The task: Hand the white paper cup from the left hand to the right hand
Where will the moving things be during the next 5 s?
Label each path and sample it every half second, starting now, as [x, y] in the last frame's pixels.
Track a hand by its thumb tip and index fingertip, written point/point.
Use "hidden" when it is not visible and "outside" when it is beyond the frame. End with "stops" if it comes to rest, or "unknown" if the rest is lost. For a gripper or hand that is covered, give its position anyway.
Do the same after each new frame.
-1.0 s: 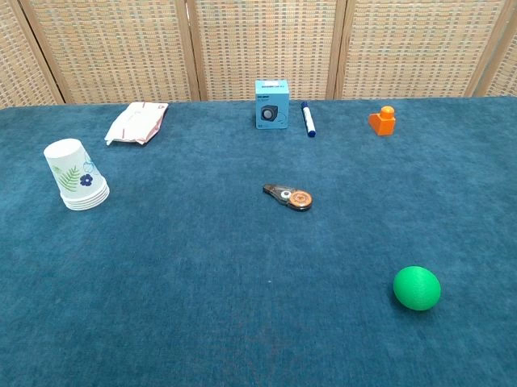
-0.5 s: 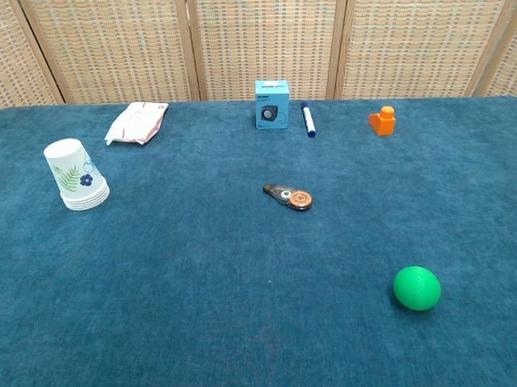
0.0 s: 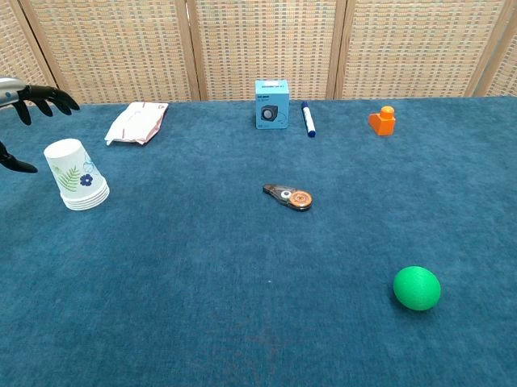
white paper cup with blue flower: [75, 171] [76, 171] [72, 162] [87, 94] [182, 38] [267, 77] [283, 89] [286, 98] [289, 105] [290, 98] [290, 98]
stack of white paper cups with green print: [78, 177] [78, 177] [75, 168] [95, 100] [195, 40] [279, 79] [296, 90] [299, 100] [301, 106] [305, 96] [305, 94]
left robot hand: [36, 170]/[78, 109] [58, 172]/[86, 129] [63, 165]/[77, 132] [68, 91]/[71, 61] [158, 30]/[155, 15] [246, 65]/[241, 55] [265, 77]/[258, 68] [270, 85]/[263, 75] [272, 92]/[265, 81] stops
right robot hand: outside outside outside outside outside outside [406, 96]/[360, 33] [347, 100]/[301, 49] [334, 90]/[299, 49] [331, 76]/[301, 58] [330, 75]/[314, 66]

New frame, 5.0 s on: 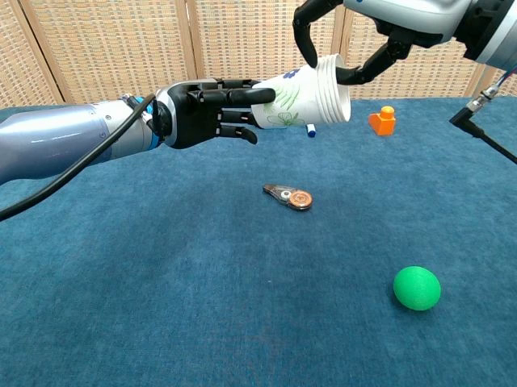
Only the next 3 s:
white paper cup with blue flower: [290, 98] [292, 99] [242, 93] [153, 108] [73, 147] [69, 168] [69, 168]
stack of white paper cups with green print: [305, 94] [307, 97] [357, 90] [425, 119] [455, 180] [459, 224] [460, 226]
left robot hand: [275, 95]/[267, 84] [276, 96]/[268, 85] [227, 89]/[219, 75] [140, 105]/[141, 83] [63, 144]/[80, 106] [58, 142]/[92, 68] outside
right robot hand: [330, 75]/[314, 66] [333, 78]/[322, 71] [387, 70]/[373, 62] [449, 99]/[435, 97] [455, 151]/[426, 146] [434, 148]/[329, 110] outside

